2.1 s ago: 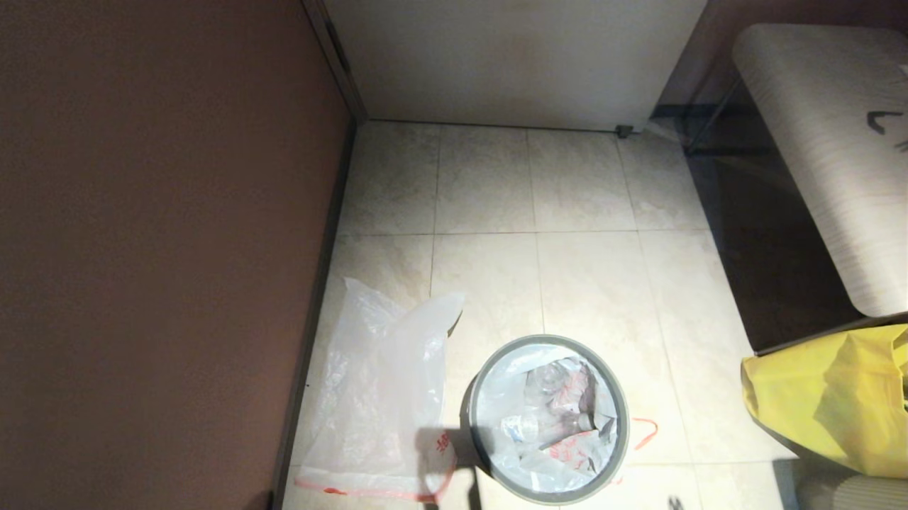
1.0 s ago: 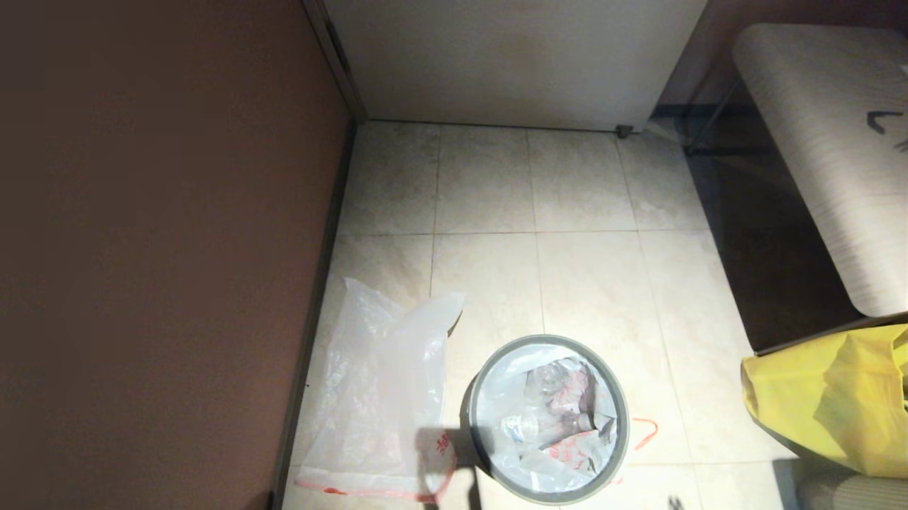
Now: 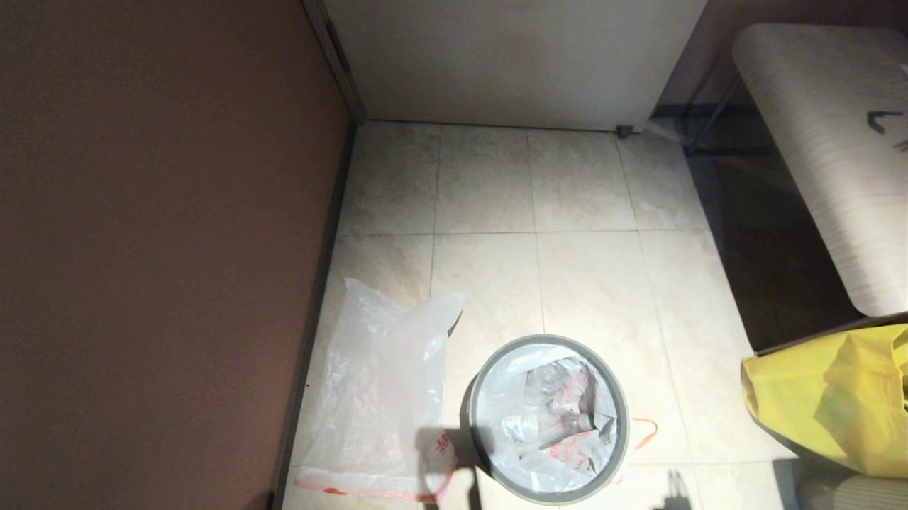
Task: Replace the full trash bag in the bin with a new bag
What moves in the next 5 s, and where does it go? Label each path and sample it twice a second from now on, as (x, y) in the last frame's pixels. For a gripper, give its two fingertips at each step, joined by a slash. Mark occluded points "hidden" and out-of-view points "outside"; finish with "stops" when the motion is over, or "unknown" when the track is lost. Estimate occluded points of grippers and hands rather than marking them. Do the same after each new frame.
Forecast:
robot's right gripper: outside outside (775, 403)/(776, 403) (714, 426)/(716, 426) (657, 400)/(676, 396) (615, 386)/(659, 377) (602, 398)/(653, 385) (611, 398)/(642, 390) (627, 397)/(629, 396) (631, 400)/(633, 399) (643, 406)/(645, 405)

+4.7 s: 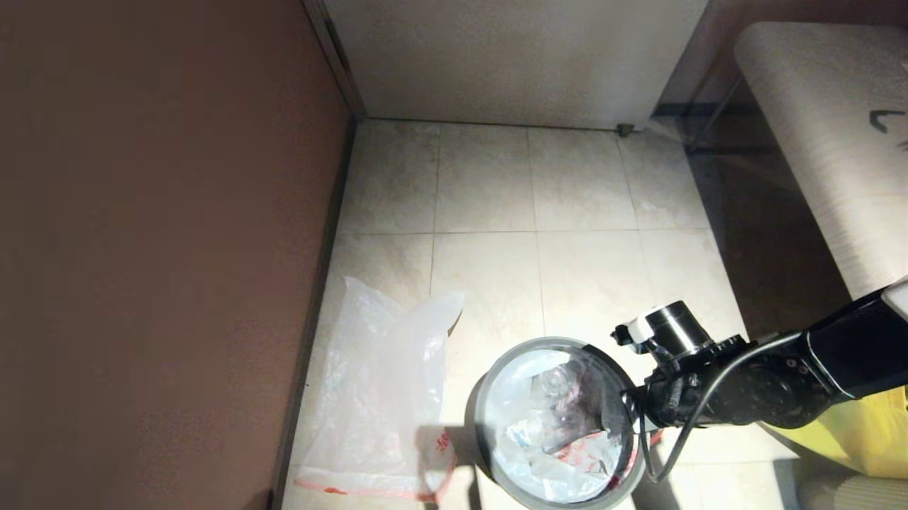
gray bin rim ring: (559, 425) (570, 429) (628, 361) (659, 378) (685, 408) (712, 439) (693, 456) (664, 459) (668, 474) stops
robot's right gripper: (637, 403)/(639, 402) (651, 408)/(653, 408) (708, 344)/(710, 344) (851, 361)/(853, 361) (850, 409)/(852, 410) (781, 422)/(783, 422) (755, 444)/(757, 443) (749, 461)/(778, 454) (746, 455)/(789, 451) (748, 495)/(749, 495) (708, 484)/(748, 487)

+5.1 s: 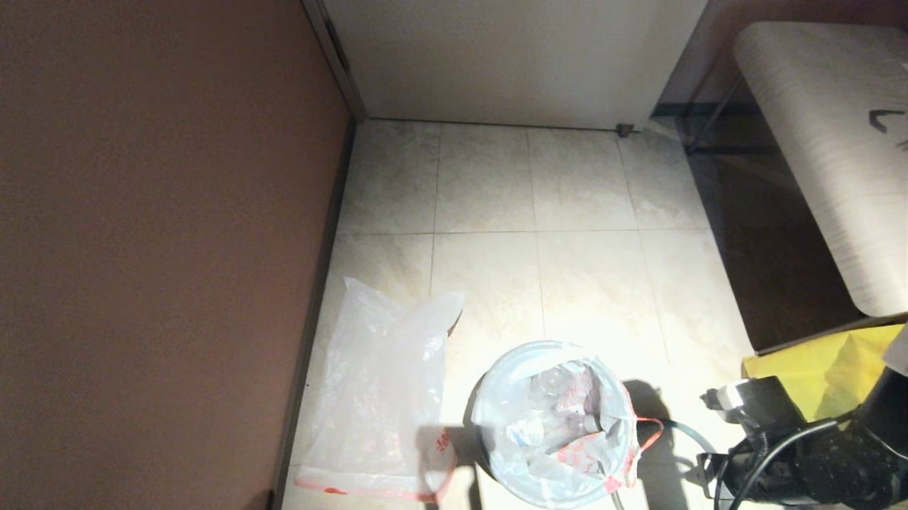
robot's right gripper: (693, 477)/(739, 479) (658, 456)/(714, 459) (644, 444)/(704, 449) (646, 437)/(707, 439) (660, 439)/(697, 439) (670, 442)/(671, 442) (668, 435)/(670, 435) (658, 427)/(659, 427) (633, 423)/(634, 423) (624, 425)/(625, 426) (610, 417)/(611, 417)

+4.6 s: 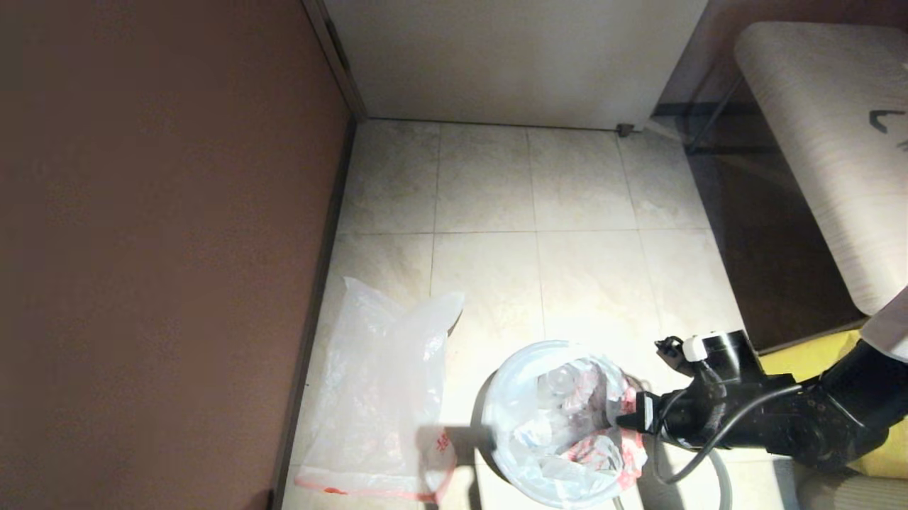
robot's left gripper: outside outside outside outside outside outside outside outside outside outside (244, 454)/(244, 455)
robot's right gripper: (621, 423)/(622, 423) (605, 416)/(606, 416) (596, 420)/(597, 420) (589, 419)/(590, 419) (592, 419)/(593, 419) (600, 412)/(602, 412) stops

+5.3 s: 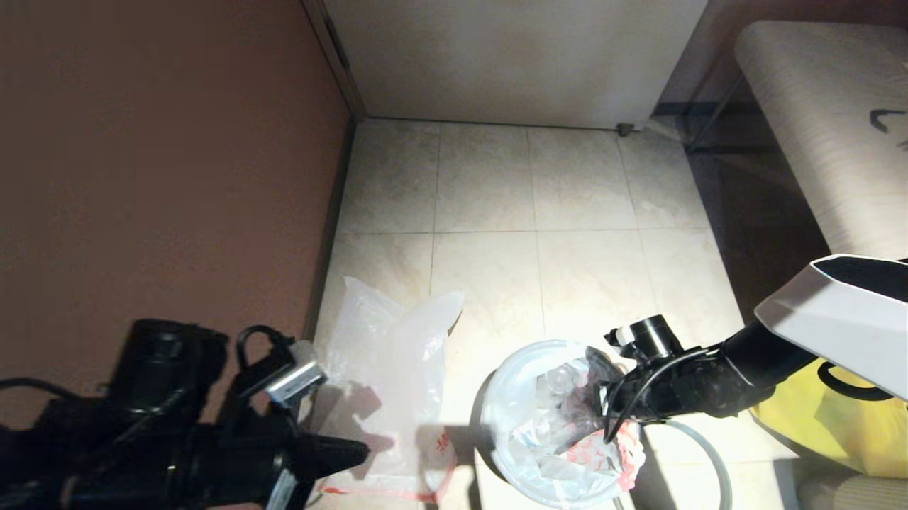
full white trash bag: (562, 424) (562, 424) (562, 424) (563, 425) (564, 429) (562, 427) (560, 425) (557, 423) (552, 415) stops
robot's left gripper: (365, 452)/(365, 453) (443, 399)/(455, 412) (473, 383)/(503, 408) (490, 391)/(510, 407) (506, 389)/(511, 392) (511, 399)/(516, 402) (508, 390)/(512, 393) (501, 383)/(506, 386) (502, 366)/(506, 370) stops
robot's right gripper: (600, 408)/(601, 408) (600, 408)/(601, 408) (600, 409)/(601, 409) (600, 408)/(601, 408) (598, 405)/(599, 405) (588, 397)/(589, 398) (587, 386)/(588, 386) (581, 379)/(582, 379) (590, 359)/(591, 360) (600, 348)/(601, 349) (623, 365)/(624, 366)

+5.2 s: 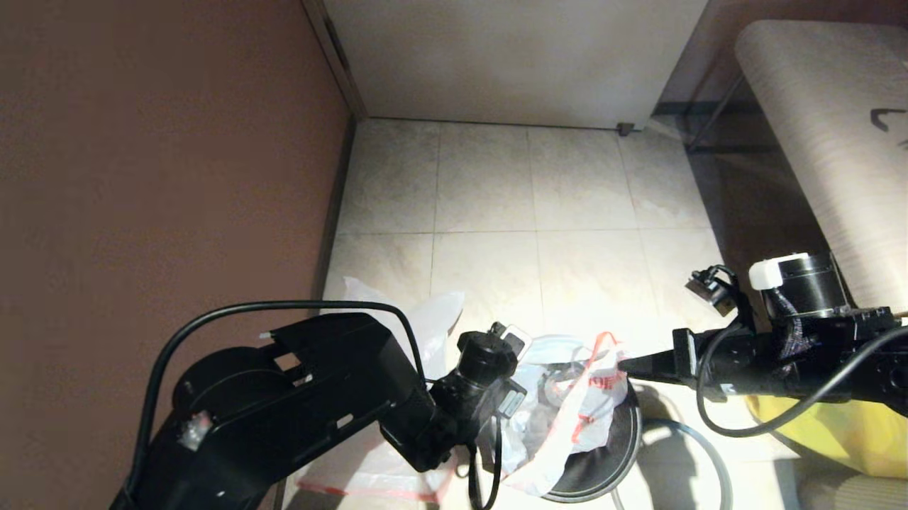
full white trash bag: (549, 412) (548, 415) (549, 417) (552, 418) (555, 417) (555, 407) (552, 388) stops
round trash bin: (562, 421) (561, 424) (562, 426) (565, 426) (568, 424) (567, 413) (563, 391) (565, 382) (567, 384) stops
robot's left gripper: (502, 367)/(506, 371) (500, 370)/(504, 374) (501, 373)/(505, 376) (506, 368)/(511, 372) (500, 369)/(505, 372) (509, 364)/(514, 367) (500, 348)/(504, 350) (502, 344)/(507, 346) (507, 347)/(512, 349) stops
robot's right gripper: (620, 364)/(628, 368) (589, 351)/(619, 368) (574, 326)/(606, 352) (565, 317)/(599, 347) (558, 300)/(592, 333) (572, 304)/(610, 338) (563, 280)/(601, 317) (551, 267)/(593, 306) (542, 258)/(583, 296) (542, 268)/(576, 298) (559, 286)/(559, 287)

